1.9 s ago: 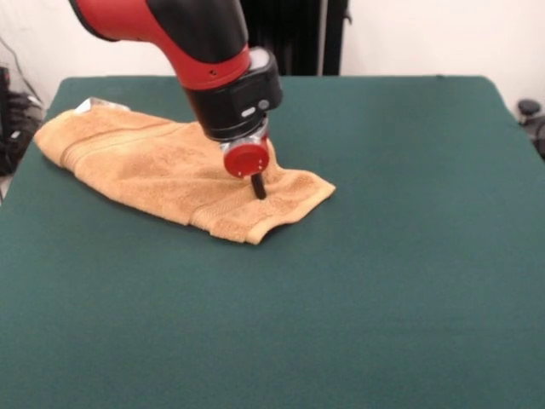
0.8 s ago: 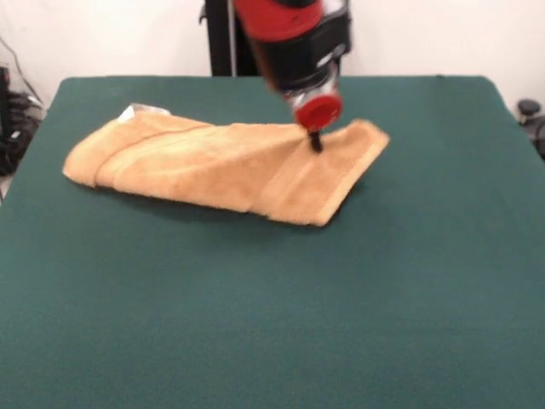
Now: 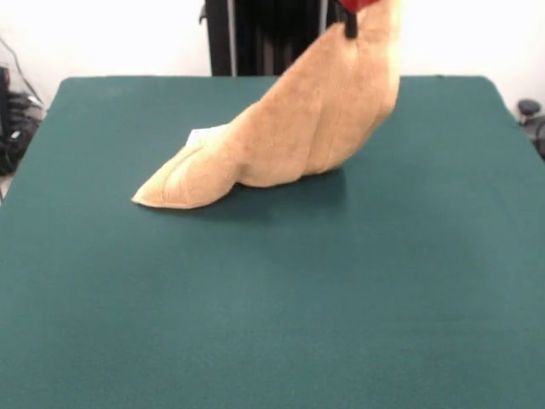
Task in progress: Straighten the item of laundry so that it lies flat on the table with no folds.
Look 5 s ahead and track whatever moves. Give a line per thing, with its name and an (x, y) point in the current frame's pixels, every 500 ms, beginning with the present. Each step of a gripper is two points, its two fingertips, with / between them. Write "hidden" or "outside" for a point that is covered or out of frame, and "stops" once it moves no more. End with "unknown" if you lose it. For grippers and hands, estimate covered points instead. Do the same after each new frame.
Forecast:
orange towel: (288, 119) (295, 72) (290, 30) (362, 32) (429, 76) (453, 78) (470, 75) (422, 114) (372, 161) (296, 181) (170, 192)
gripper: (348, 33)/(348, 33) outside outside outside outside outside outside (442, 27)/(442, 27) (317, 115)/(317, 115) (223, 129)/(223, 129) (130, 102)/(130, 102)

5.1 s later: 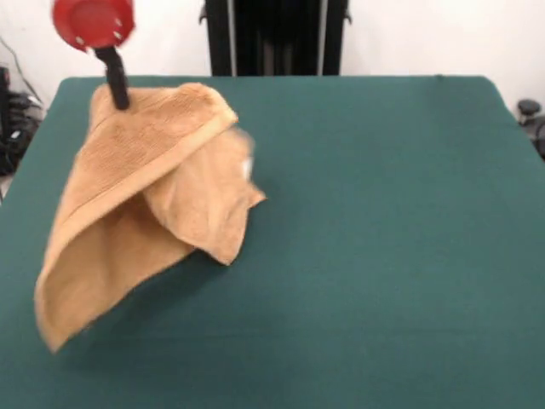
orange towel: (145, 194) (106, 257) stops
gripper: (109, 95)/(109, 91) (77, 98)/(79, 76) (89, 93)/(89, 73) (144, 98)/(141, 80) (151, 152)/(149, 136) (184, 196)/(178, 179) (202, 216)/(196, 198) (223, 244)/(217, 223) (245, 253)/(237, 232) (260, 242)/(249, 219) (226, 237)/(216, 213)

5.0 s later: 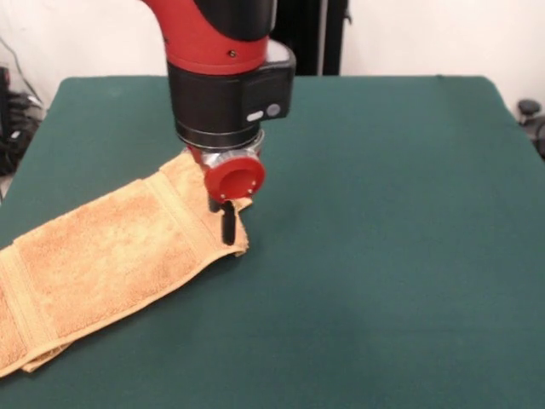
orange towel: (106, 257) (106, 257) (106, 257) (106, 257) (106, 256) (106, 256) (105, 255) (103, 254) (95, 249) (101, 225) (100, 209)
gripper: (221, 238)/(212, 213) (210, 244)/(203, 219) (219, 255)/(212, 230) (225, 258)/(219, 233) (224, 259)/(218, 234) (222, 258)/(216, 233) (215, 246)/(214, 243) (206, 242)/(206, 242) (177, 193)/(177, 193) (121, 103)/(121, 103) (117, 62)/(117, 62)

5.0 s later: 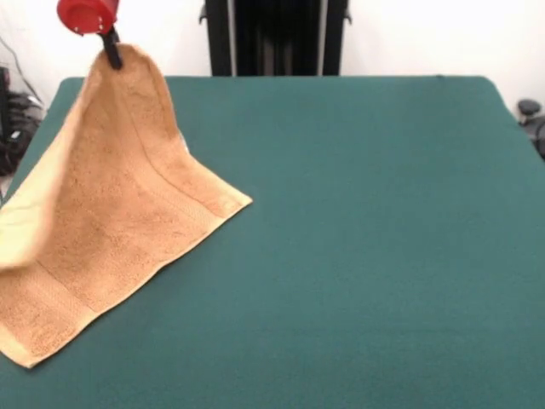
orange towel: (100, 209) (102, 211) (102, 220) stops
gripper: (117, 62)/(117, 62) (125, 72)/(125, 72) (139, 89)/(142, 70) (166, 89)/(169, 71) (173, 108)/(174, 90) (195, 134)/(195, 116) (209, 159)/(208, 141) (208, 159)/(208, 141) (197, 147)/(196, 130) (187, 146)/(186, 129) (183, 178)/(183, 159)

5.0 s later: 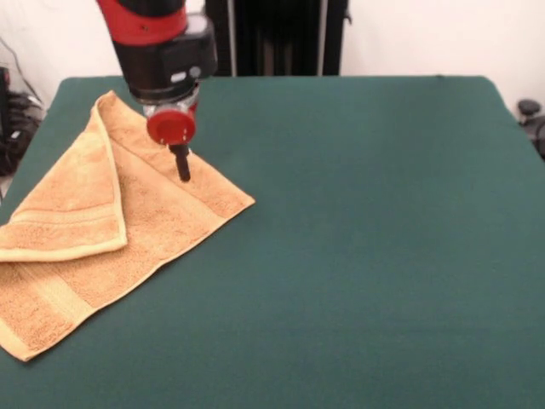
orange towel: (102, 220) (102, 220) (102, 221) (102, 223) (102, 223) (109, 221) (144, 212) (224, 184) (282, 160) (288, 157) (288, 157)
gripper: (183, 180)/(183, 161) (185, 192)/(186, 172) (185, 193)/(186, 180) (185, 189)/(185, 189) (185, 189)/(185, 189) (189, 185)/(189, 185) (240, 175)/(240, 175) (312, 145)/(312, 145) (353, 121)/(351, 115) (345, 135)/(338, 119) (309, 141)/(302, 126)

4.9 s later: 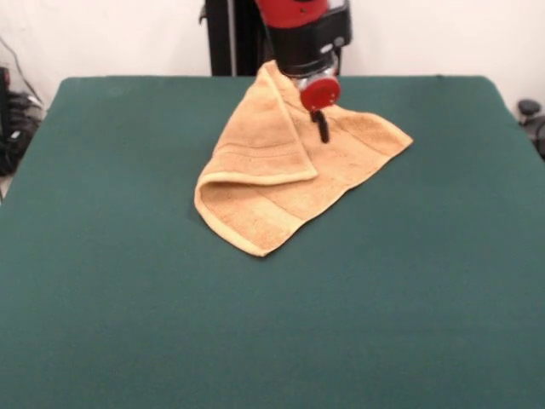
orange towel: (288, 157) (288, 157) (287, 157) (286, 157) (285, 157) (280, 154) (262, 148) (255, 153) stops
gripper: (323, 139)/(315, 124) (266, 153)/(261, 138) (225, 177)/(224, 161) (216, 196)/(215, 179) (214, 199)/(214, 181) (207, 161)/(205, 140) (145, 131)/(145, 119) (123, 122)/(123, 122) (126, 118)/(126, 118) (109, 113)/(109, 113) (79, 116)/(79, 116)

